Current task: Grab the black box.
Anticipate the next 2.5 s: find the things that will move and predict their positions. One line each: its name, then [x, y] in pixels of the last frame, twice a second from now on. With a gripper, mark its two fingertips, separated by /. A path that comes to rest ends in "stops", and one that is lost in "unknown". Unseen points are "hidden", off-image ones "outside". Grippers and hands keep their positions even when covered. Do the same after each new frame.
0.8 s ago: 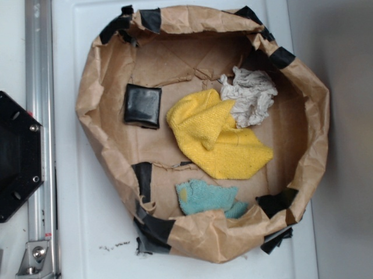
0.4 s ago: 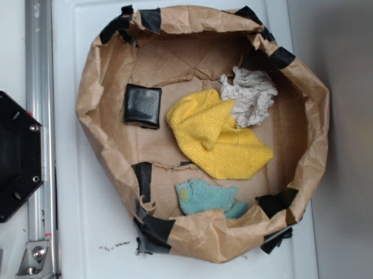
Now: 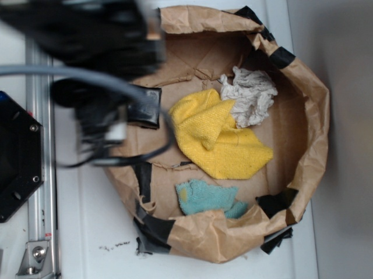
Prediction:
robot's right gripper: [91, 49]/[101, 125] [169, 75]/[168, 130] [143, 92]/[140, 142] [154, 78]/[155, 124] [146, 85]/[147, 118] [128, 69]/[130, 105]

